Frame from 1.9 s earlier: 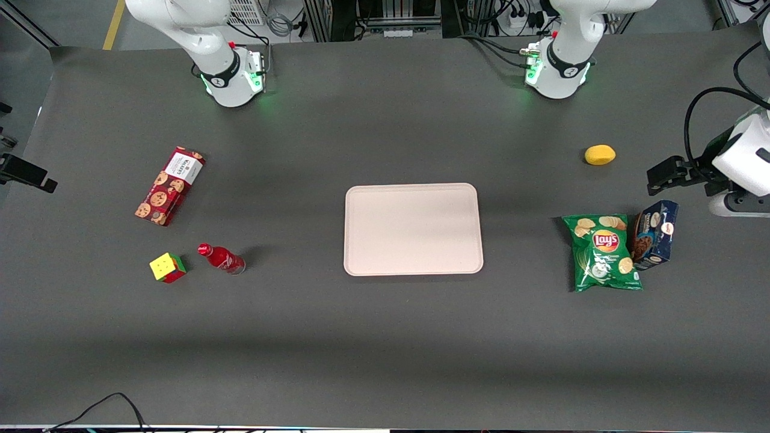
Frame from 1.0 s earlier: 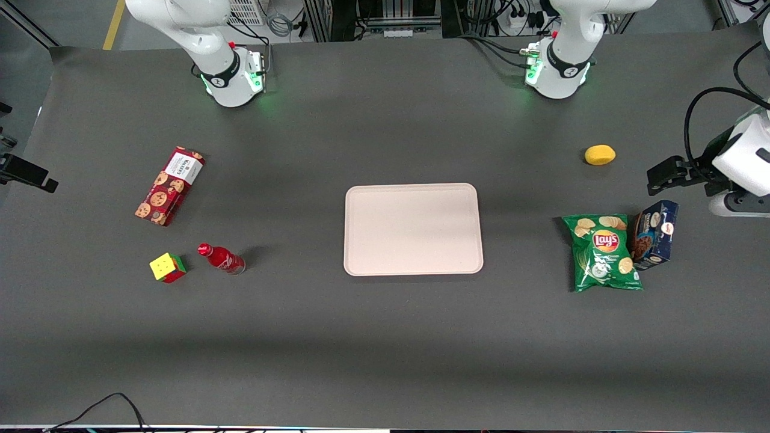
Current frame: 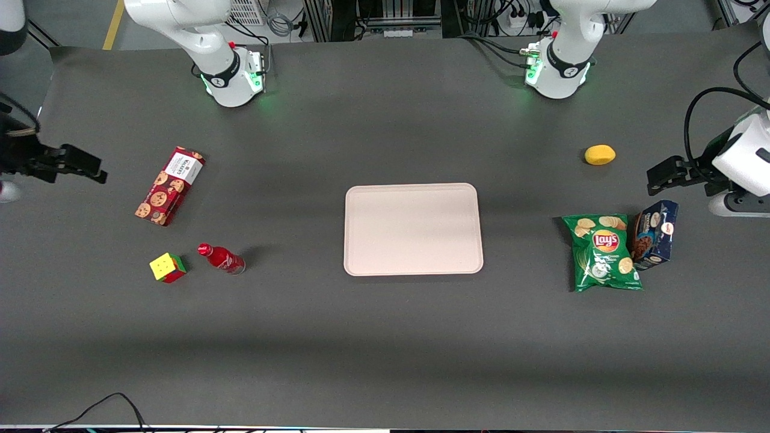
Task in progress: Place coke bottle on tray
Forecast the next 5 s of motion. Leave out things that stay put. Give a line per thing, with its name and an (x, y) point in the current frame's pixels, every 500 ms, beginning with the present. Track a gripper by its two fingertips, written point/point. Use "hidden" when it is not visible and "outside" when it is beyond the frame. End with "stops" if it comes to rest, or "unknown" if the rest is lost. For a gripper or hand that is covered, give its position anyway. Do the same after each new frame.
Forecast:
red coke bottle: (223, 259) (223, 259) (223, 259) (223, 259) (223, 259) (223, 259) (223, 259) (223, 259) (224, 259) (220, 257) (195, 243)
gripper: (60, 178)/(106, 179) (105, 188)/(149, 185) (147, 218)/(185, 215) (166, 228)/(202, 224) (179, 242)/(214, 237) (186, 247)/(220, 242) (189, 251)/(223, 246) (191, 251)/(224, 246) (206, 252)/(218, 249) (206, 251)/(218, 249) (174, 242)/(188, 239)

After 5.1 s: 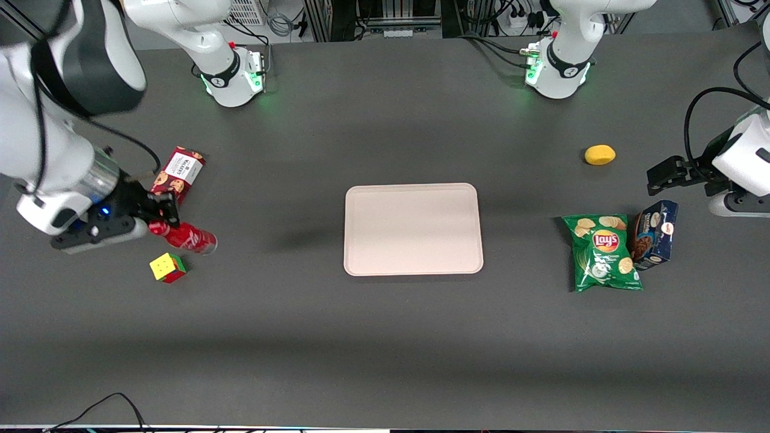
red coke bottle: (185, 237) (235, 216) (309, 211) (363, 221) (361, 235) stops
gripper: (162, 229)/(177, 225) (194, 205)/(210, 201) (320, 178)/(335, 177) (354, 209)/(367, 209) (352, 226)/(364, 226) (353, 229)/(366, 229) (348, 229)/(370, 229) (340, 228)/(375, 227) (321, 227)/(360, 226) (184, 204)/(234, 199) (78, 203)/(126, 208)

